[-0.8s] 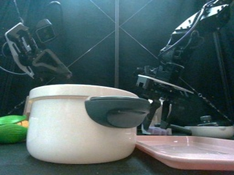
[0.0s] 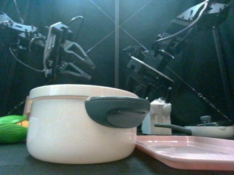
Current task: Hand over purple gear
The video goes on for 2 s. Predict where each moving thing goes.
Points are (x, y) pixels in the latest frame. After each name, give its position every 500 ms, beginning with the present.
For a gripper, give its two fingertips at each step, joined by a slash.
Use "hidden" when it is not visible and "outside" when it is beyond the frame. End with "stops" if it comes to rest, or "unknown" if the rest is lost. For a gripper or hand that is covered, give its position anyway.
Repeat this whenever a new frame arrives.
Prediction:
left gripper: (94, 68)/(90, 78) (105, 78)/(99, 89) (116, 88)/(107, 100) (123, 95)/(114, 106) (124, 97)/(117, 105)
right gripper: (127, 111)/(140, 113) (123, 106)/(135, 109) (120, 101)/(131, 105) (118, 98)/(128, 102) (118, 99)/(128, 103)

